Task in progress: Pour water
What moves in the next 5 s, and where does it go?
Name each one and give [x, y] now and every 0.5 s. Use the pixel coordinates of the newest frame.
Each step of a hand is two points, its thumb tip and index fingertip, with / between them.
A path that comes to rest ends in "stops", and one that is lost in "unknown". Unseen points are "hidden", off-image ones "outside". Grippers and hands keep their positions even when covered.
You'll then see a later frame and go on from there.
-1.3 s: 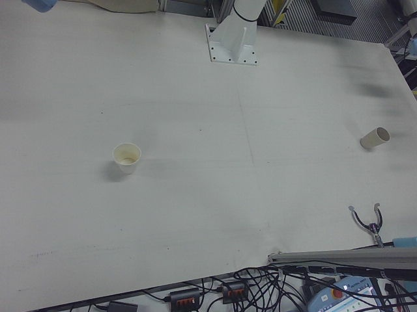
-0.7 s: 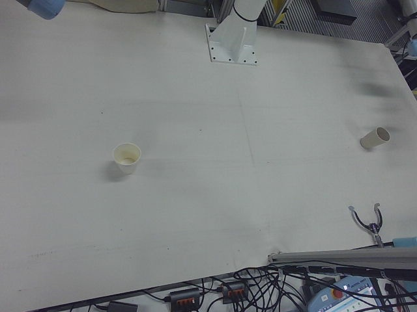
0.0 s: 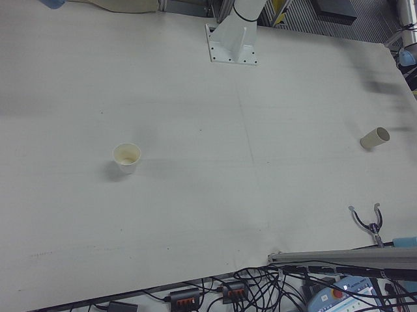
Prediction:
right robot hand: outside outside outside [397, 106]/[416, 146] [387, 113]/[414, 152] [382, 116]/[412, 153] [380, 116]/[411, 152] [377, 116]/[409, 151] [368, 119]/[397, 155] [366, 121]/[393, 159] [366, 123]/[391, 160]

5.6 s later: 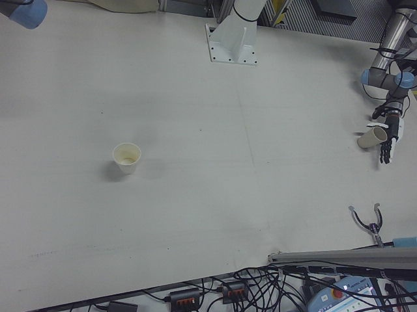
right robot hand: [367, 125]/[390, 162] [366, 128]/[378, 160] [367, 129]/[373, 158] [367, 128]/[371, 154] [367, 127]/[369, 151] [366, 128]/[370, 150] [366, 130]/[371, 148] [366, 131]/[374, 146] [368, 131]/[375, 146] [369, 130]/[376, 145] [371, 130]/[379, 145]

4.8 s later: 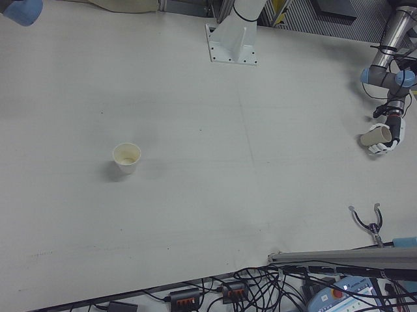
beige paper cup: [377, 136] [380, 136] [383, 136] [389, 133] stops
left robot hand: outside outside outside outside outside outside outside outside [74, 154]/[29, 219] [86, 150]/[47, 213] [101, 146]/[68, 206]
right robot hand: [370, 130]/[377, 145] [372, 130]/[381, 145] [375, 129]/[385, 145] [380, 128]/[391, 143] stops

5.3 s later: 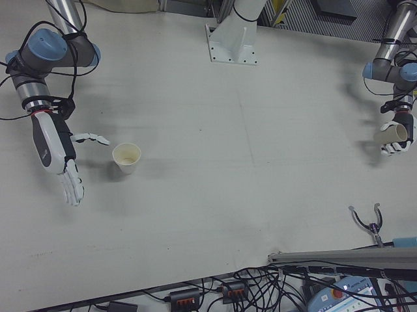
left robot hand: [109, 144]/[79, 202] [117, 141]/[90, 197] [125, 138]/[102, 193] [132, 142]/[109, 196] [139, 145]/[117, 199] [143, 148]/[123, 200] [144, 148]/[129, 197] [145, 148]/[134, 194] [143, 149]/[138, 189] [140, 152]/[141, 183] [135, 155]/[137, 181]

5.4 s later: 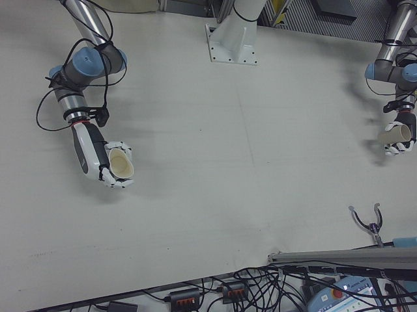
white paper cup: [121, 164] [123, 167] [125, 169] [118, 155] [105, 152] [122, 148] [176, 142] [215, 132] [237, 119] [237, 123] [237, 126]
beige paper cup: [395, 135] [393, 137] [391, 138] [385, 143] [367, 140] [337, 133] [296, 121] [270, 119] [259, 126] [260, 132] [261, 137]
left robot hand: [131, 158]/[133, 181] [134, 160]/[138, 186] [136, 161]/[142, 190] [132, 149]/[138, 183] [121, 144]/[126, 181] [137, 140]/[143, 175] [187, 134]/[197, 162] [224, 123]/[237, 147] [247, 109]/[261, 130] [247, 112]/[261, 134] [248, 115]/[261, 138]
right robot hand: [386, 130]/[397, 144] [384, 131]/[395, 145] [381, 132]/[392, 147] [375, 137]/[386, 153] [357, 132]/[367, 150] [328, 124]/[337, 142] [288, 112]/[293, 130] [262, 110]/[267, 129] [251, 116]/[256, 138] [252, 121]/[256, 143] [252, 126]/[256, 148]

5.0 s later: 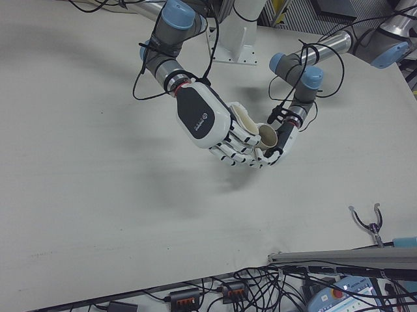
white paper cup: [237, 126] [247, 122] [258, 117] [256, 117] [245, 120] [236, 125] [228, 133] [225, 140] [206, 140] [148, 163] [100, 181]
beige paper cup: [261, 138] [259, 138] [257, 138] [258, 139] [259, 140] [263, 140] [270, 140] [271, 140] [272, 138] [303, 153] [328, 164]
left robot hand: [248, 115]/[261, 138] [260, 109]/[279, 128] [272, 103]/[297, 119] [271, 102]/[298, 118] [261, 105]/[290, 123] [253, 110]/[280, 130] [245, 117]/[268, 141] [243, 124]/[266, 153] [224, 119]/[243, 157] [156, 131]/[154, 172] [99, 140]/[81, 184]
right robot hand: [252, 126]/[256, 149] [251, 127]/[255, 148] [249, 127]/[254, 147] [249, 128]/[254, 148] [251, 128]/[255, 149] [254, 129]/[259, 151] [261, 129]/[266, 153] [260, 129]/[267, 152] [260, 129]/[269, 150] [291, 144]/[301, 164] [317, 156]/[326, 176]

